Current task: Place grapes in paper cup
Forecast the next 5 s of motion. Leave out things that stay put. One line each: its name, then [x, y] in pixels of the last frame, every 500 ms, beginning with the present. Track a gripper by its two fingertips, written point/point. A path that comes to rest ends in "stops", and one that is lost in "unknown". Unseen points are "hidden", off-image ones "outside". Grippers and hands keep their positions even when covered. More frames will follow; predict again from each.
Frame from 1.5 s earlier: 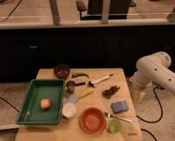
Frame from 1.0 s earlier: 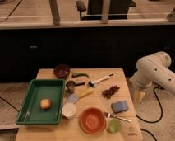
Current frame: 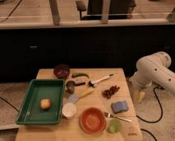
robot's right gripper: [136, 103]/[131, 83] [130, 103]/[125, 83] [126, 102]/[121, 83] [123, 101]/[118, 83] [122, 101]/[117, 84] [120, 101]/[115, 85] [119, 102]/[113, 86] [117, 103]/[112, 87] [116, 103]/[111, 87] stops

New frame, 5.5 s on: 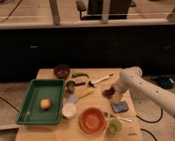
robot's right gripper: [116, 104]/[111, 88] [116, 103]/[111, 88] [116, 103]/[112, 87] [116, 103]/[112, 87] [116, 103]/[112, 87] [117, 102]/[112, 86] [117, 101]/[109, 86] [117, 100]/[107, 86] [116, 99]/[106, 86] [116, 100]/[106, 87] [116, 100]/[106, 87]

